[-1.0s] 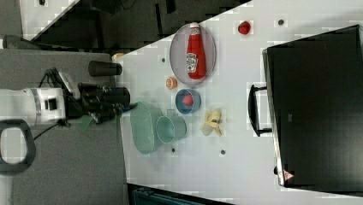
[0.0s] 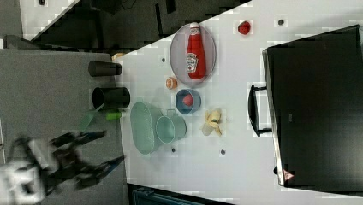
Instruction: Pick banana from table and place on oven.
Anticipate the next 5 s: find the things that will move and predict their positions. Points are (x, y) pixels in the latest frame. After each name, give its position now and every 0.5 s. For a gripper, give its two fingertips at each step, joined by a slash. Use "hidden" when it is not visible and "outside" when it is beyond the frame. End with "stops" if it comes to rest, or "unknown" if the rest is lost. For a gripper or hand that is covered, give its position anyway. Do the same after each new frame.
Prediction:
peeled toy banana: (212, 122) (212, 122) (212, 122) (212, 122) (208, 122) (198, 120) (182, 122) (144, 134) (153, 138) (211, 133) (270, 128)
robot gripper: (124, 157)/(106, 134) (172, 141)/(157, 122) (205, 132)/(192, 117) (215, 133)/(201, 120) (214, 133)/(201, 121) (202, 129)/(193, 120) (184, 130)/(177, 122) (147, 142)/(138, 133) (157, 147)/(145, 137) (217, 143)/(203, 132) (278, 139)/(261, 127)

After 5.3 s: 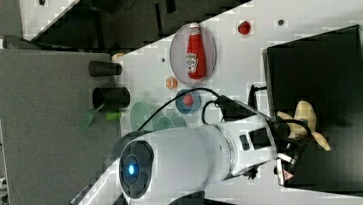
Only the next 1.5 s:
peeled toy banana: (302, 126) (309, 126) (314, 126) (314, 126)
robot gripper: (311, 137)/(294, 125) (287, 133)/(258, 119) (237, 131)/(206, 114) (158, 134)/(137, 110)

